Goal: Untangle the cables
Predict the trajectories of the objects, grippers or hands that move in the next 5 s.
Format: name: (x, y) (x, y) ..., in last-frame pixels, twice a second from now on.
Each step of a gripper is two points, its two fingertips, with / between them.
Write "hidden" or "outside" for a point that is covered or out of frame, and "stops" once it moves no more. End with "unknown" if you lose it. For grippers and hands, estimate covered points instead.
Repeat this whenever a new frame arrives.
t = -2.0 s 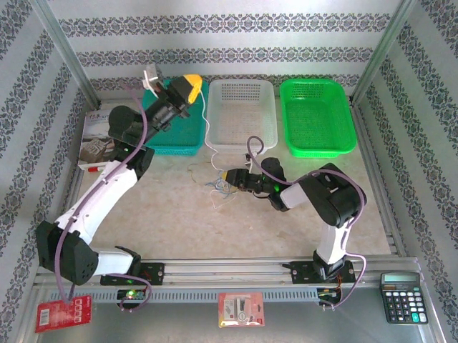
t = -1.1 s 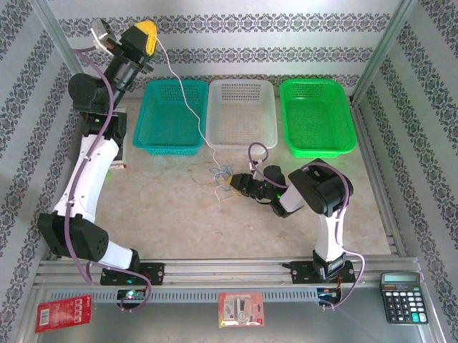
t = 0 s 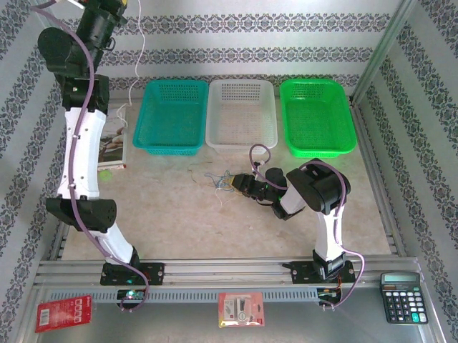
long white cable: (136, 70) (159, 64) (165, 103) (168, 123) (170, 130) (175, 133) stops
robot's left gripper: outside outside (148, 33)/(148, 33) (164, 79)/(166, 77) (156, 94)/(173, 86) (164, 109)/(188, 109) (159, 125)/(185, 124) (176, 178)/(191, 176) (183, 179)/(192, 179) (189, 174)/(195, 173) (192, 171)/(192, 171)
robot's right gripper: (230, 180)/(232, 182) (230, 180)/(232, 182) (230, 180)/(232, 182) (230, 175)/(233, 178) (232, 172)/(236, 175) (234, 171)/(239, 174) (235, 169)/(242, 170) (232, 173)/(240, 173) stops

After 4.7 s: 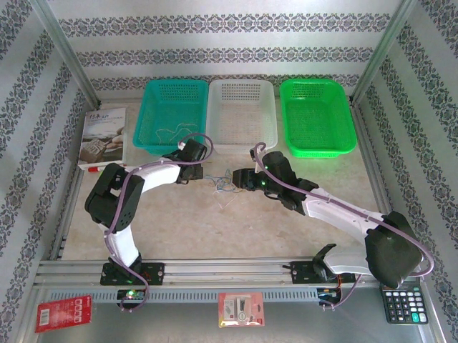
thin yellow cable: (198, 170) (198, 165) (198, 161) (199, 159) (202, 163) (205, 164) (203, 140) (232, 128) (240, 131) (241, 136) (241, 136)
robot's left gripper: (190, 172)/(195, 172) (190, 173)/(190, 173) (187, 161)/(187, 161) (191, 165)/(191, 165) (195, 169)/(195, 169) (194, 175)/(194, 175) (195, 173)/(203, 172) (192, 170)/(212, 169) (191, 168)/(212, 167) (189, 164)/(211, 164) (189, 174)/(212, 174)
robot's right gripper: (233, 175)/(241, 174) (233, 174)/(242, 173) (229, 172)/(238, 171) (208, 170)/(219, 167) (210, 144)/(222, 143) (216, 134)/(217, 134) (221, 116)/(221, 116) (245, 90)/(246, 90) (247, 102)/(256, 105) (244, 102)/(257, 104) (242, 171)/(254, 172)

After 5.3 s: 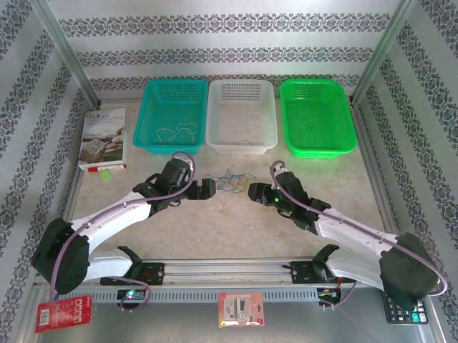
short white cable: (225, 196) (225, 196) (225, 196) (225, 196) (225, 196) (227, 192) (230, 190) stops
robot's left gripper: (190, 186)/(213, 186) (195, 192)/(217, 195) (204, 194)/(222, 197) (204, 197)/(218, 200) (213, 198)/(213, 198) (221, 188)/(221, 188) (226, 183)/(226, 183) (229, 182)/(230, 182) stops
robot's right gripper: (250, 187)/(262, 189) (255, 188)/(267, 190) (255, 188)/(267, 190) (253, 185)/(264, 187) (251, 182)/(262, 184) (249, 182)/(261, 184) (243, 174)/(252, 177) (237, 168)/(247, 170) (236, 168)/(247, 169) (236, 167)/(248, 167) (232, 164)/(245, 164)

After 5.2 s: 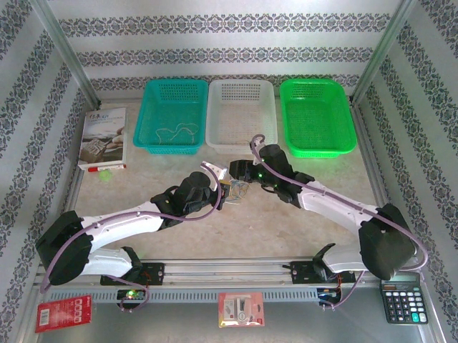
short white cable: (232, 190) (232, 190) (232, 180) (234, 174) (234, 174) (233, 174) (233, 172) (232, 168) (231, 161) stops
robot's left gripper: (230, 185)/(230, 185) (230, 185)/(230, 185) (224, 190)/(229, 193) (212, 184)/(233, 196) (207, 169)/(230, 180) (214, 175)/(229, 183) (216, 182)/(225, 186) (218, 188)/(226, 192) (222, 197)/(222, 197) (209, 186)/(221, 192) (205, 177)/(220, 183)
robot's right gripper: (231, 166)/(242, 166) (233, 163)/(234, 163) (238, 144)/(238, 144) (238, 139)/(238, 139) (235, 142)/(235, 142) (236, 141)/(236, 141) (234, 139)/(235, 139) (233, 132)/(233, 132) (231, 118)/(231, 118) (234, 119)/(234, 119) (236, 123)/(236, 123)

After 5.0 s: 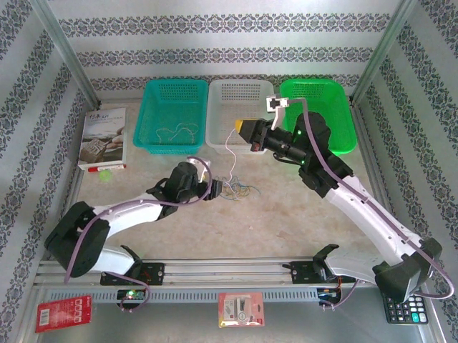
short white cable: (231, 163) (232, 161) (245, 133) (253, 121) (252, 133) (244, 145) (232, 158) (225, 164) (212, 141) (202, 109) (183, 77)
robot's left gripper: (205, 177)/(220, 183) (208, 185)/(219, 188) (208, 188)/(215, 190) (207, 188)/(215, 190) (189, 177)/(211, 185) (189, 144)/(213, 157) (215, 131)/(231, 147) (222, 129)/(228, 135) (217, 118)/(217, 118) (199, 79)/(200, 79) (169, 35)/(170, 35)
robot's right gripper: (236, 123)/(236, 123) (239, 120)/(239, 120) (255, 74)/(256, 74) (260, 74)/(261, 74) (259, 90)/(259, 90) (257, 90)/(257, 90) (236, 107)/(236, 107) (218, 123)/(218, 123) (219, 133)/(226, 130) (214, 153)/(221, 149) (237, 152)/(245, 151)

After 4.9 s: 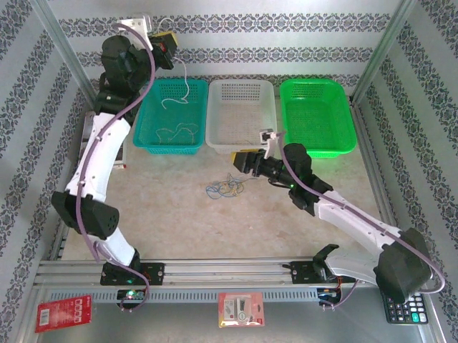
short white cable: (182, 69) (188, 110) (187, 116) (187, 123) (187, 128) stops
robot's left gripper: (172, 35)/(172, 35) (173, 68)/(173, 68) (166, 92)/(188, 89) (178, 116)/(198, 112) (187, 169)/(208, 165) (189, 167)/(209, 162) (190, 168)/(210, 163) (191, 167)/(210, 162) (191, 167)/(211, 162) (191, 164)/(210, 160) (195, 161)/(213, 161)
robot's right gripper: (231, 155)/(240, 153) (250, 155)/(258, 155) (258, 156)/(266, 159) (254, 166)/(263, 169) (234, 179)/(242, 179) (234, 177)/(244, 176) (250, 175)/(258, 181) (246, 174)/(252, 181) (246, 177)/(250, 182) (247, 176)/(247, 176) (233, 154)/(233, 154)

